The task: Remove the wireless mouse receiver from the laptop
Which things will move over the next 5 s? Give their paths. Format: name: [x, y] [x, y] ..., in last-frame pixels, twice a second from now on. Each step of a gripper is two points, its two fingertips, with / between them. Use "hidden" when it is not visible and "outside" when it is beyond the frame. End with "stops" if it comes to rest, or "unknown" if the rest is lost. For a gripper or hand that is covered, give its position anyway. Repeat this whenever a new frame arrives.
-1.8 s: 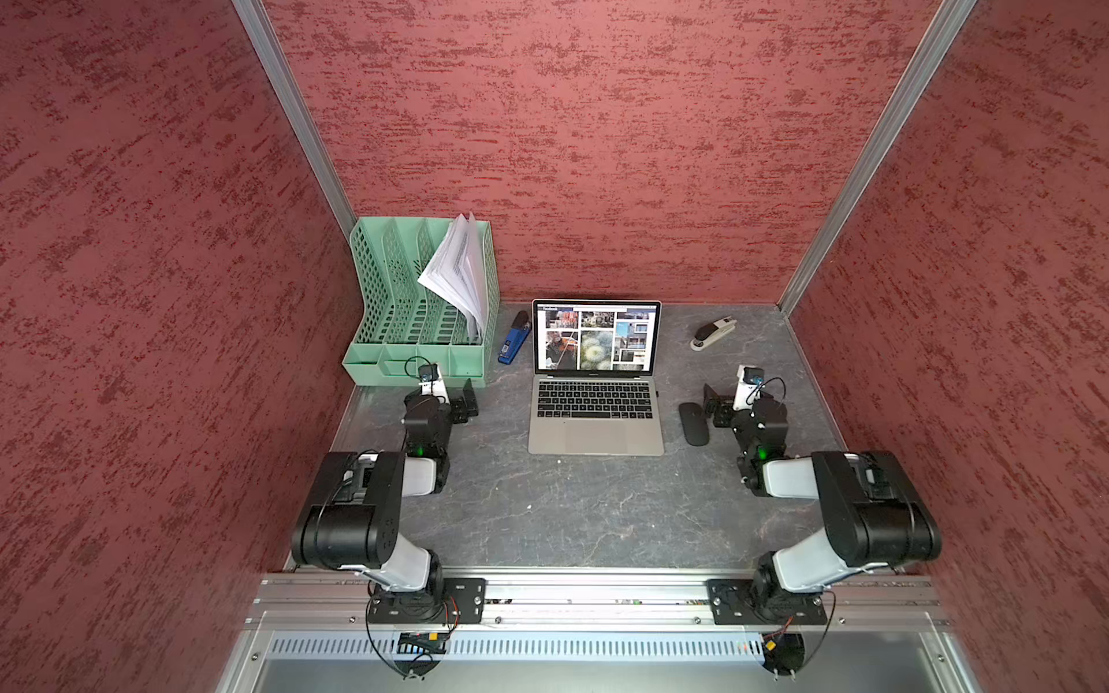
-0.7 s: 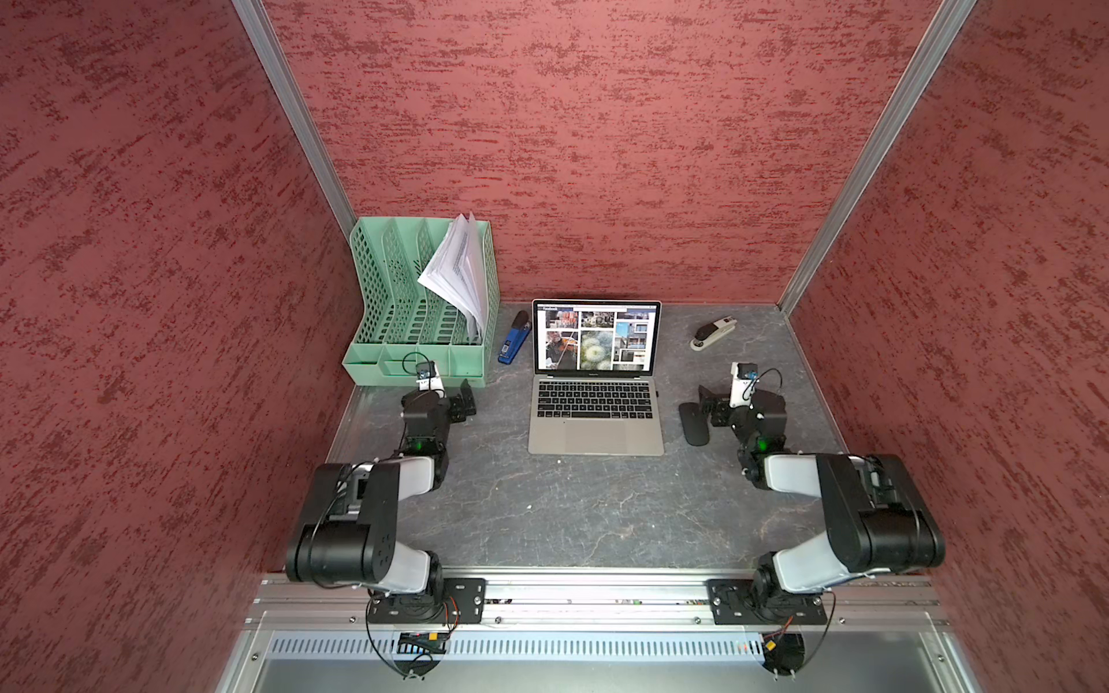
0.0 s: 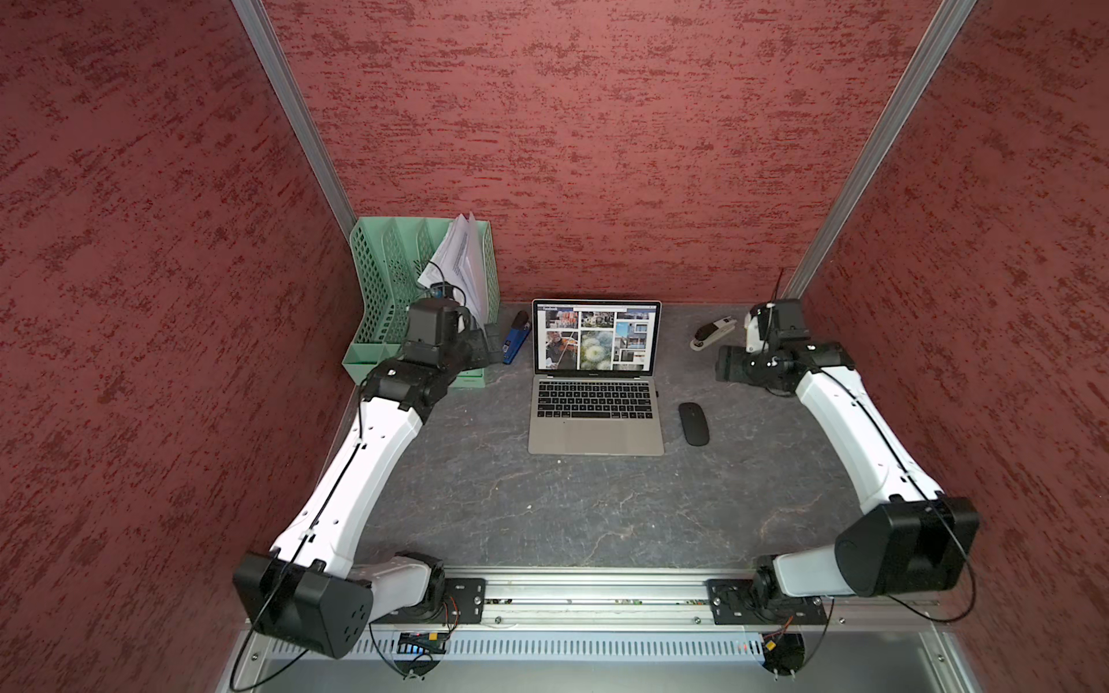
black wireless mouse: [693, 423] [693, 423] [693, 423] [693, 423] [693, 423] [693, 423] [693, 423] [693, 423] [636, 372] [613, 387] [596, 398]
robot's left gripper: [451, 342]/[498, 334] [467, 386]/[511, 371] [483, 383]/[524, 367] [490, 387]/[530, 370] [493, 387]/[533, 371] [493, 387]/[533, 371] [496, 388]/[536, 371] [498, 387]/[537, 371] [531, 354]/[563, 340] [560, 380]/[582, 356] [573, 413]/[597, 389]
robot's right gripper: [719, 367]/[759, 372] [692, 417]/[727, 425] [680, 432]/[720, 429] [679, 431]/[716, 426] [682, 437]/[716, 433] [683, 434]/[713, 431] [684, 435]/[711, 433] [685, 434]/[709, 432] [634, 394]/[655, 381] [609, 421]/[624, 398] [605, 419]/[619, 395]

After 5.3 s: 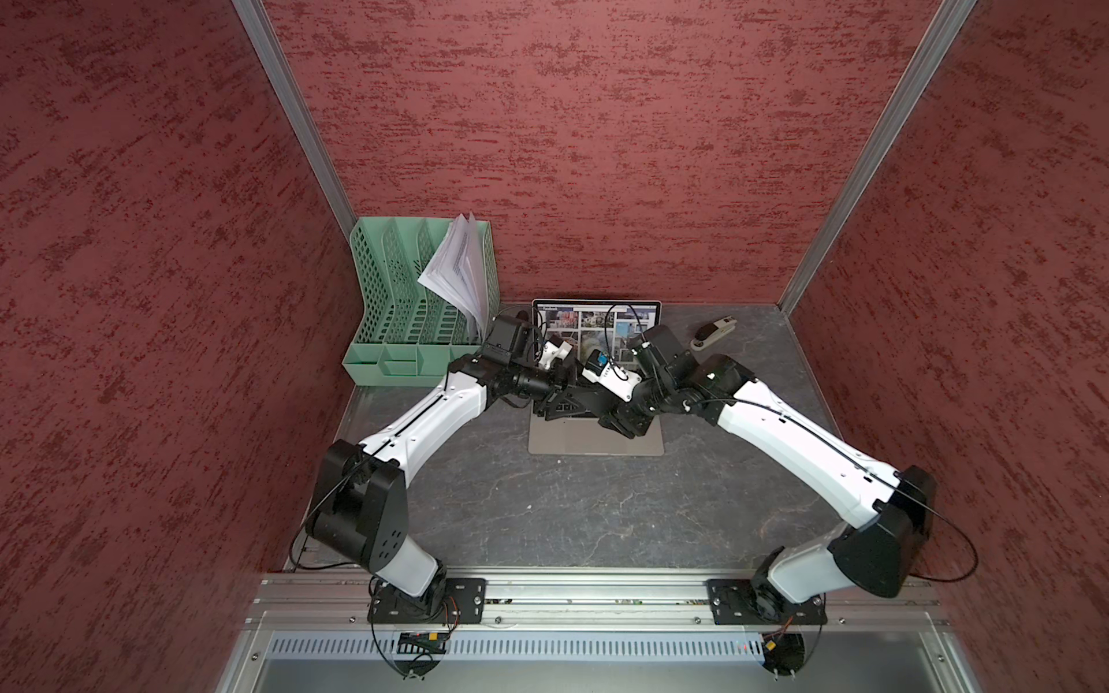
black wireless mouse: [593, 400] [593, 400] [590, 400] [584, 402] [568, 415] [565, 419] [568, 421] [568, 421] hidden [588, 455] [589, 504]
robot's left gripper: [585, 408]/[604, 388] [592, 407]/[607, 392] [594, 396]/[600, 390] [586, 401]/[592, 393] [573, 424]/[578, 411] [573, 431]/[577, 417] [579, 428]/[583, 415] [578, 434]/[587, 403] [547, 424]/[572, 392] [518, 412]/[553, 402] [493, 418]/[533, 414]
robot's right gripper: [603, 421]/[617, 398] [602, 422]/[616, 398] [600, 422]/[613, 399] [604, 424]/[627, 383] [599, 465]/[611, 415] [583, 444]/[597, 404] [584, 438]/[592, 414] [586, 431]/[590, 418] [597, 424]/[602, 410] [591, 461]/[594, 449] [590, 509]/[594, 501]

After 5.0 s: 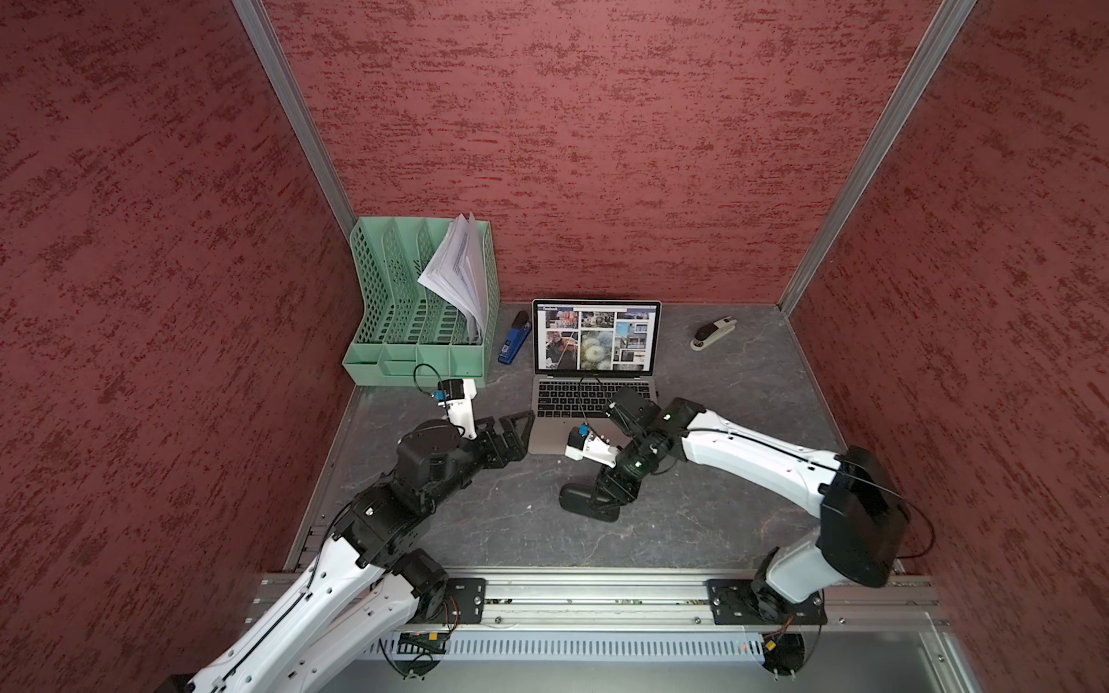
robot's left gripper: [495, 419]/[533, 414] [492, 413]/[534, 410] [496, 412]/[540, 411] [496, 412]/[540, 411] [493, 388]/[532, 373] [509, 422]/[546, 409] [503, 431]/[537, 425] stops
robot's right gripper: [592, 507]/[596, 499] [584, 516]/[589, 511] [583, 512]/[596, 501] [588, 492]/[610, 467] [635, 411]/[675, 394] [674, 404]/[717, 398] [674, 411]/[706, 406] [666, 403]/[697, 399] [666, 405]/[685, 392] [667, 392]/[677, 374] [667, 402]/[671, 382]

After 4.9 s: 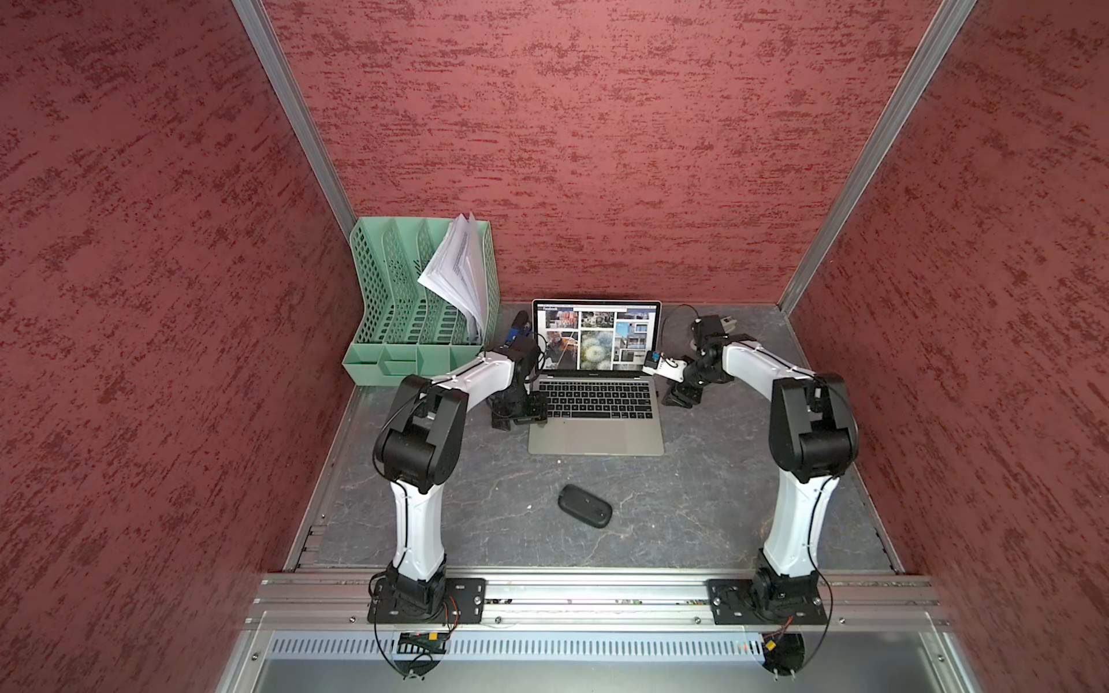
robot's right gripper: [667, 402]/[671, 383] [669, 403]/[671, 385] [660, 400]/[661, 384] [660, 400]/[660, 386] [659, 400]/[659, 388] [660, 401]/[659, 391] [660, 398]/[659, 392] [660, 398]/[660, 392] [665, 397]/[665, 392] [677, 400]/[677, 395] [687, 380]/[690, 374]

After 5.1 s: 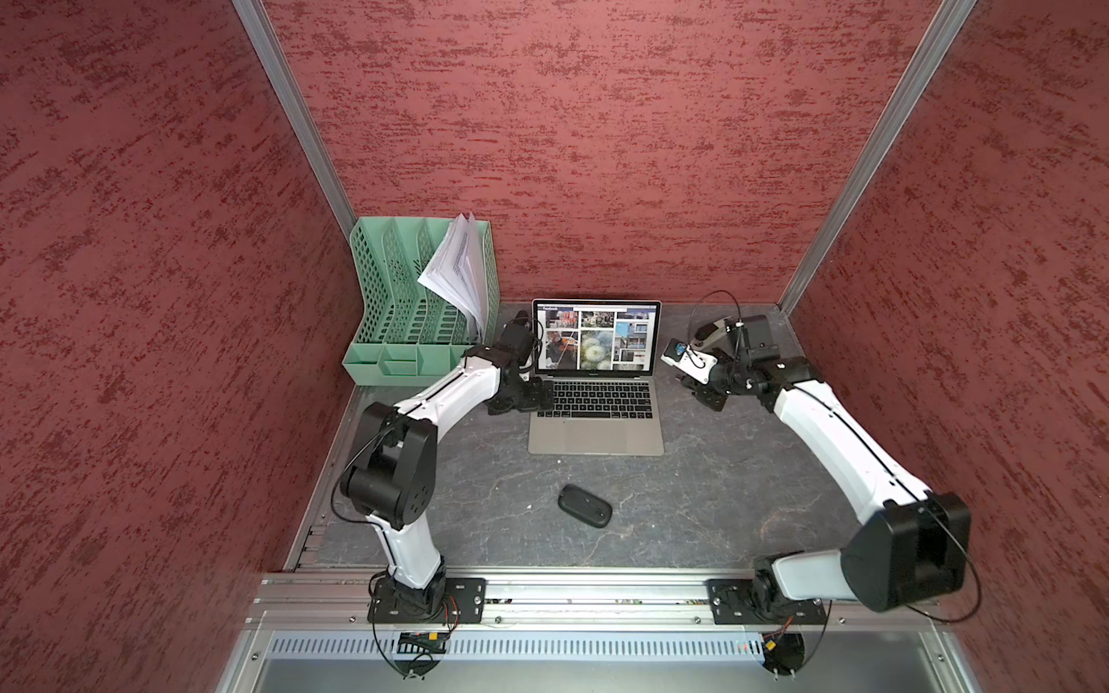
robot's right gripper: [684, 384]/[686, 378] [650, 443]/[653, 437] [617, 503]/[621, 497] [607, 523]/[610, 517] [603, 523]/[606, 517] [607, 516]/[610, 510] stops

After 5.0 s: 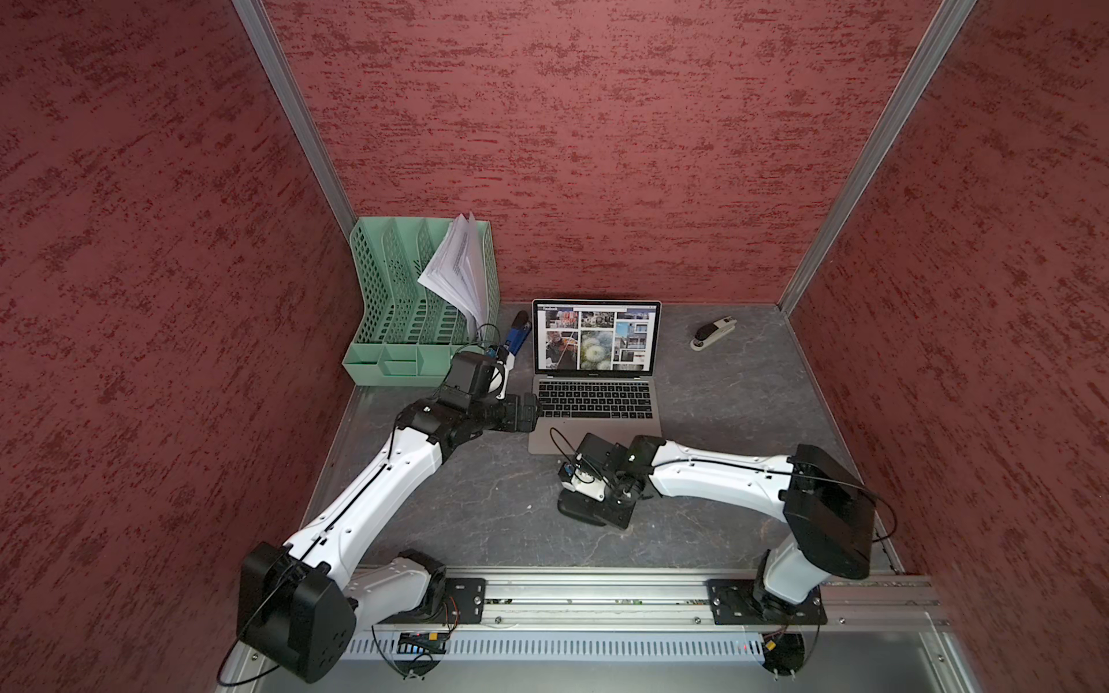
robot's left gripper: [499, 404]/[540, 408] [498, 404]/[539, 408] [498, 404]/[539, 407] [498, 404]/[539, 407] [499, 405]/[540, 408] [500, 404]/[541, 408] [503, 425]/[541, 418] [538, 477]/[539, 477] [536, 492]/[568, 481] [529, 424]/[569, 429] [560, 435]/[576, 488]
robot's right gripper: [607, 514]/[609, 508] [609, 516]/[611, 509] [609, 517]/[611, 510] [608, 515]/[610, 508] [605, 517]/[610, 504] [601, 522]/[611, 494] [636, 460]/[646, 450] [620, 497]/[621, 496] [613, 506]/[614, 505] [624, 489]/[624, 488] [639, 476]/[640, 476]

